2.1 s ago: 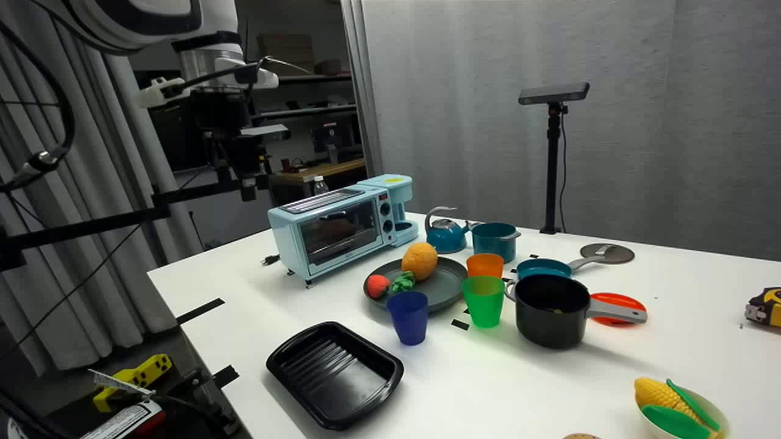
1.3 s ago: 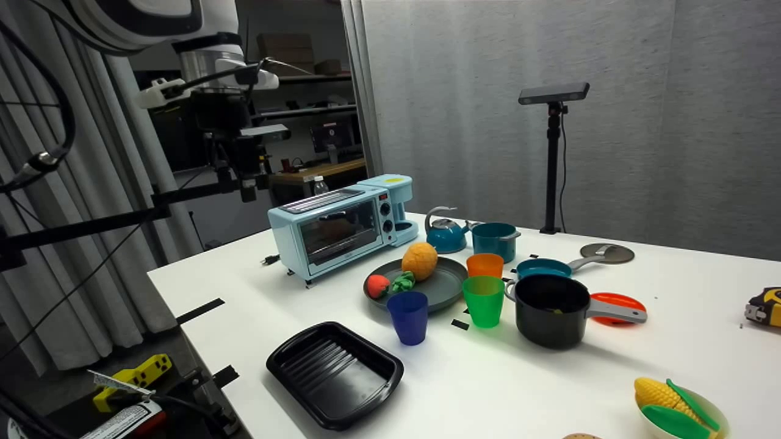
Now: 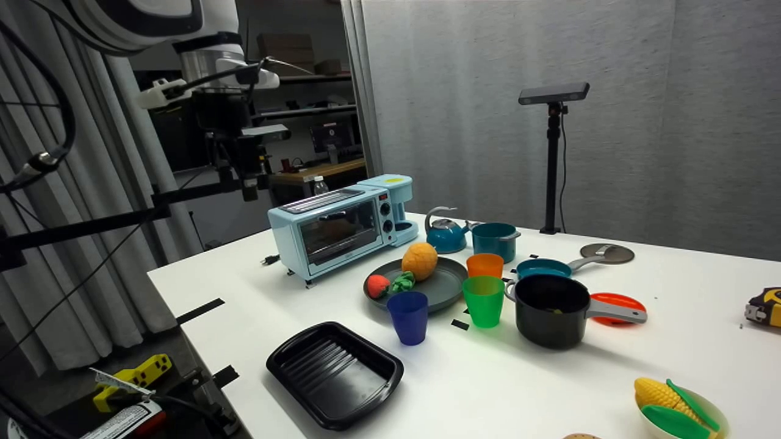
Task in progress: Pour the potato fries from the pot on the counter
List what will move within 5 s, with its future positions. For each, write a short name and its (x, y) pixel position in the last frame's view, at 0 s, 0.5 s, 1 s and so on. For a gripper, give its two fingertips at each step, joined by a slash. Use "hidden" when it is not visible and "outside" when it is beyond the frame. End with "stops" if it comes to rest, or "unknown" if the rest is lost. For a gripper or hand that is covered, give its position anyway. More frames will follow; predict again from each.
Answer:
gripper: (252, 199)/(231, 192) (260, 196)/(244, 187) (260, 196)/(244, 188) (260, 196)/(245, 187) (267, 171)/(258, 163) (298, 64)/(290, 72) (304, 65)/(295, 73) (326, 89)/(321, 97) (397, 137)/(388, 141) (434, 153)/(422, 154) (434, 151)/(422, 152)

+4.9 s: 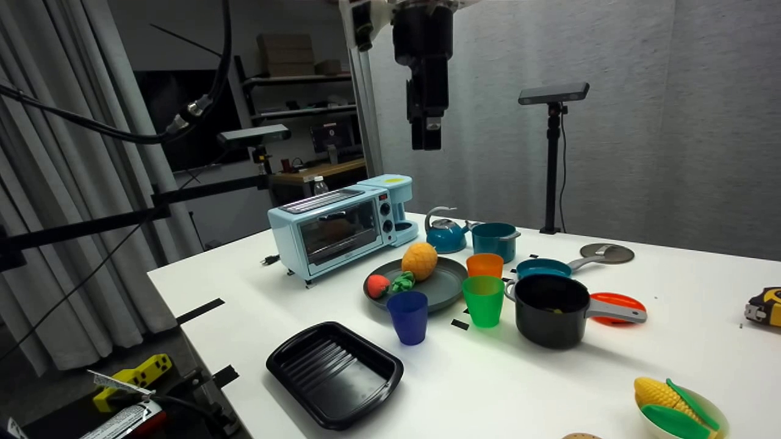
gripper: (435, 149)/(423, 150) (442, 182)/(434, 180) (513, 232)/(507, 223) (556, 239)/(553, 229) (550, 244)/(548, 233) (545, 277)/(549, 265) (547, 296)/(551, 283) (546, 316)/(549, 299) (545, 328)/(548, 314) (536, 316)/(538, 312) (551, 311)/(552, 310)

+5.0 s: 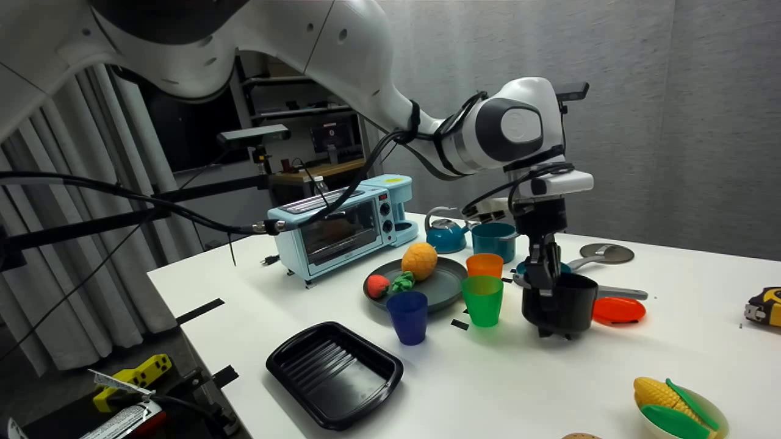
black pot with grey handle: (563, 302) (581, 258) (622, 211) (626, 190) (632, 163) (631, 135) (629, 105) (626, 76) (624, 48) (623, 24) (611, 35)
yellow potato fry: hidden hidden hidden hidden hidden hidden hidden (615, 85) (612, 64) (613, 40) (603, 58)
gripper: (551, 311)/(552, 310) (576, 270)/(577, 269) (631, 218)/(630, 218) (646, 190)/(645, 190) (656, 158)/(653, 159) (666, 116)/(663, 117) (660, 99)/(658, 100) (651, 75)/(649, 75) (640, 48)/(638, 49) (648, 8)/(645, 9) (634, 33)/(631, 34)

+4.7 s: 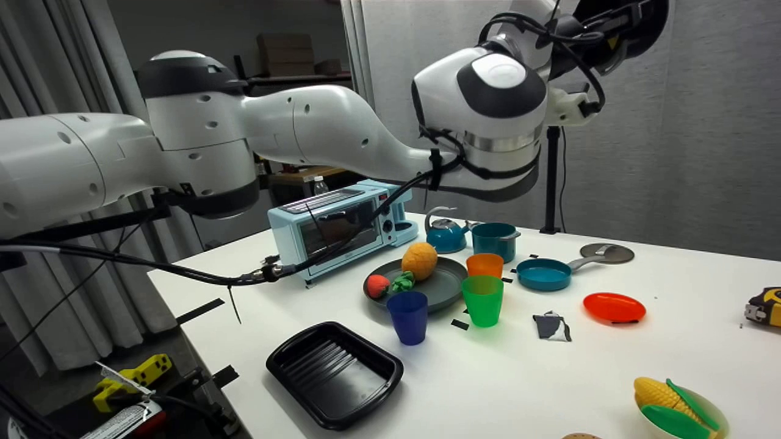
black pot with grey handle: (620, 24) (604, 44) (605, 37) (615, 33) (657, 70) (696, 110) (735, 149) (774, 189) (670, 243) (556, 297) (569, 312)
yellow potato fry: (613, 40) (595, 73) (559, 166) (591, 283) (620, 297) (621, 297) (617, 297) stops
yellow potato fry: hidden hidden (539, 289) (526, 322) (525, 324) (525, 324) (525, 324) (525, 324) (524, 326) (522, 328) (519, 330)
yellow potato fry: hidden hidden (532, 268) (543, 299) (535, 308) (533, 309) (533, 309) (533, 309) hidden hidden (533, 309)
yellow potato fry: hidden hidden (512, 282) (438, 281) (432, 301) stops
gripper: (646, 11)/(644, 12) (628, 42)/(625, 43) (628, 32)/(626, 33) (639, 27)/(637, 27) (681, 64)/(679, 65) (677, 152)/(676, 151) (685, 176)/(684, 176) outside (607, 274)/(606, 273) (552, 305)/(551, 304) (576, 320)/(575, 319)

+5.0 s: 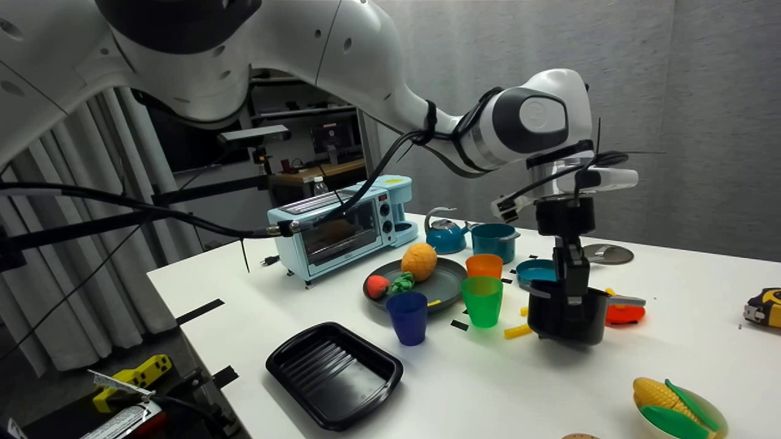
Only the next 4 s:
gripper: (576, 320)/(575, 319) (574, 323)/(573, 323) (580, 328)/(579, 327) (571, 337)/(567, 324) (574, 334)/(567, 313) (576, 335)/(569, 313) (587, 333)/(578, 309) stops

